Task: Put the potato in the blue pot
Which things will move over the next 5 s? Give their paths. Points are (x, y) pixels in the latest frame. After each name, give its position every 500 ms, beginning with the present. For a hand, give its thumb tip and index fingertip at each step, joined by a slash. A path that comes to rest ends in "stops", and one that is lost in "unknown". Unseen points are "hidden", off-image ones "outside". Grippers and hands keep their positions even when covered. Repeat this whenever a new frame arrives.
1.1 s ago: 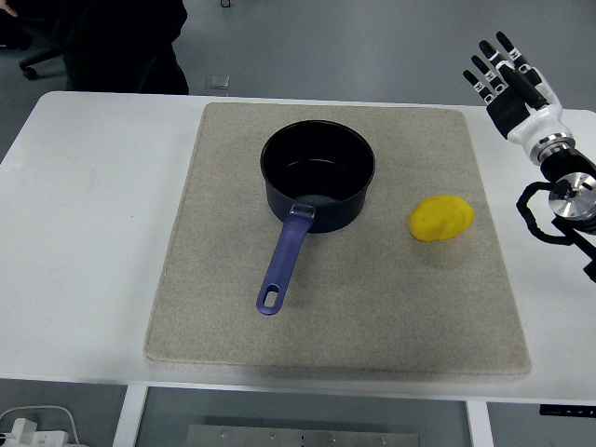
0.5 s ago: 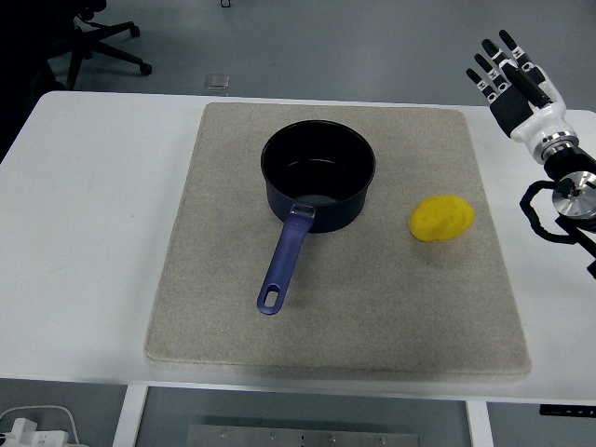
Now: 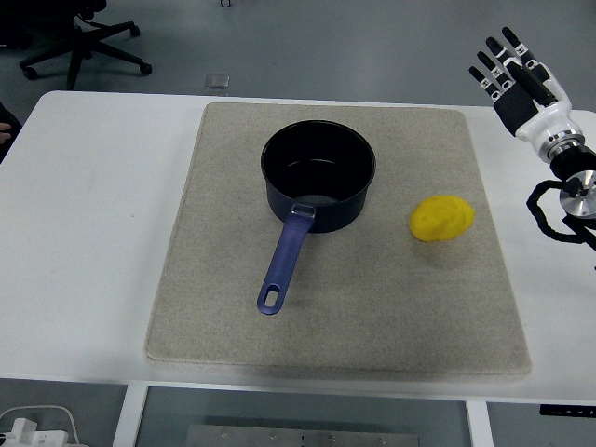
yellow potato: (441, 218) (441, 218) (441, 218) (441, 218) (441, 218) (441, 218) (441, 218) (441, 218) (438, 216) (441, 201) (462, 162)
white and black robot hand: (509, 63)/(505, 29) (513, 52)/(520, 9) (488, 83)/(506, 27) (466, 151)/(467, 83) (442, 215)/(418, 144) (426, 237)/(396, 173) (433, 247)/(400, 186) (445, 243)/(413, 195) (443, 239)/(413, 198) (446, 224)/(415, 184) (465, 187)/(436, 143)

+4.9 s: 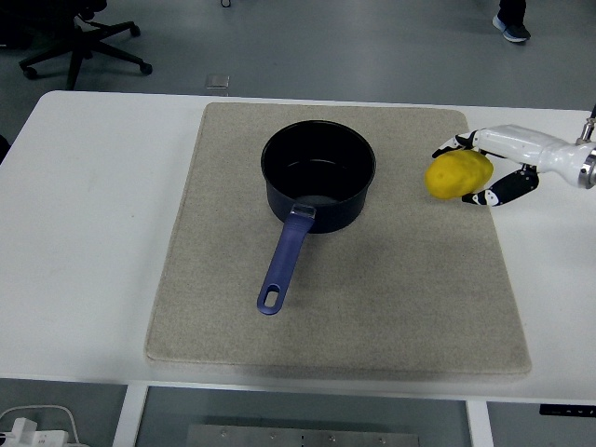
yellow potato: (458, 174) (476, 118) (426, 88) (315, 101) (312, 115) (322, 142) (325, 152) (323, 160) (318, 179) (316, 186) (316, 186)
white and black robot hand: (462, 198)/(433, 156) (478, 146)/(449, 97) (430, 117)/(398, 67) (334, 127)/(286, 80) (329, 139)/(284, 95) (335, 166)/(300, 121) (338, 174)/(307, 125) (336, 167)/(307, 114) (334, 153)/(306, 87) (383, 74)/(384, 30) (455, 28)/(476, 6)

